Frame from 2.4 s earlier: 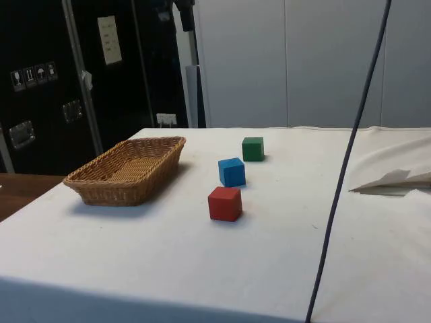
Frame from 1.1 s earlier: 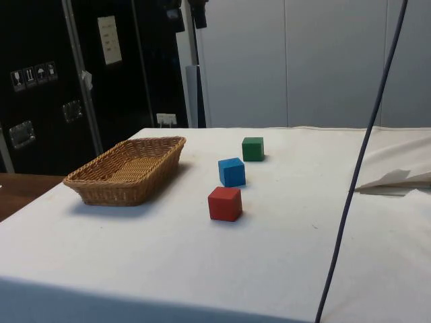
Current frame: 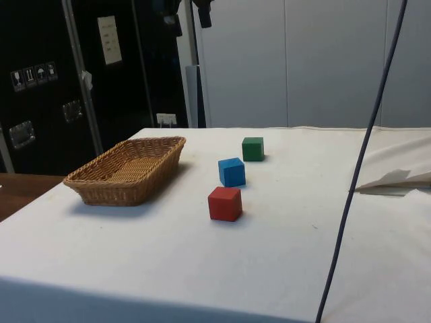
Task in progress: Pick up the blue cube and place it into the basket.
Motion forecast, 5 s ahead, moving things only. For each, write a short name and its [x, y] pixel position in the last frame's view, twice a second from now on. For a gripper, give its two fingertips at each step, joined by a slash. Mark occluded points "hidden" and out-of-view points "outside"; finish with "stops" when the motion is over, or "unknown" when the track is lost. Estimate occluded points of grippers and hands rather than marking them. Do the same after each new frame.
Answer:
black robot gripper: [176, 36]/[207, 26] [173, 41]/[208, 31] [170, 47]/[209, 37] [166, 53]/[210, 42] [171, 76]/[216, 64] [179, 100]/[224, 87] [191, 122]/[233, 109] [197, 139]/[238, 128] [204, 155]/[244, 145] [210, 167]/[249, 158] [211, 171]/[250, 162]

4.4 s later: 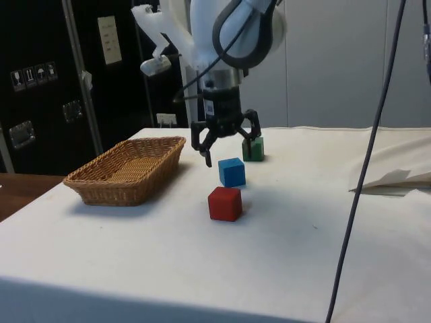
blue cube: [232, 172] [232, 172] [232, 172] [233, 172] [233, 165] [230, 147] [227, 129] [225, 115] [224, 101] [224, 90] [224, 81]
black robot gripper: [209, 166]/[249, 157] [210, 171]/[251, 161] [215, 173]/[248, 164] [219, 175]/[246, 167] [220, 169]/[244, 162] [217, 152]/[241, 145] [214, 135]/[239, 128] [210, 121]/[237, 114] [209, 107]/[235, 100] [208, 96]/[233, 89] [209, 87]/[231, 80]

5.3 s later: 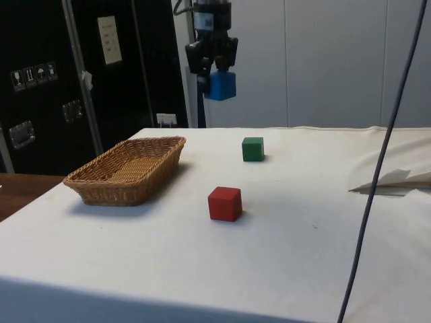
blue cube: [220, 86] [205, 94] [190, 98] [176, 100] [159, 106] [139, 122] [128, 137] [125, 149] [122, 161] [121, 166] [121, 166]
black robot gripper: [204, 93]/[226, 85] [190, 101]/[210, 92] [175, 105]/[193, 96] [161, 108]/[179, 98] [145, 115]/[161, 105] [125, 130]/[140, 120] [113, 146]/[129, 135] [111, 157]/[127, 147] [109, 168]/[125, 158] [108, 173]/[124, 163] [108, 173]/[124, 163]

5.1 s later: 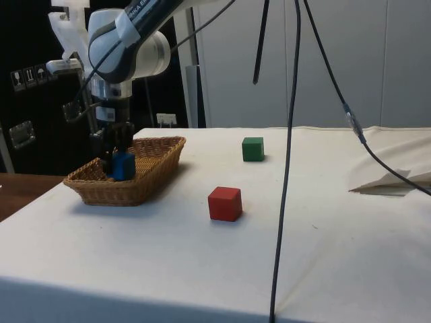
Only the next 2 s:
black robot gripper: [108, 173]/[124, 163] [103, 168]/[123, 157] [98, 161]/[122, 150] [99, 153]/[122, 141] [100, 144]/[123, 132]

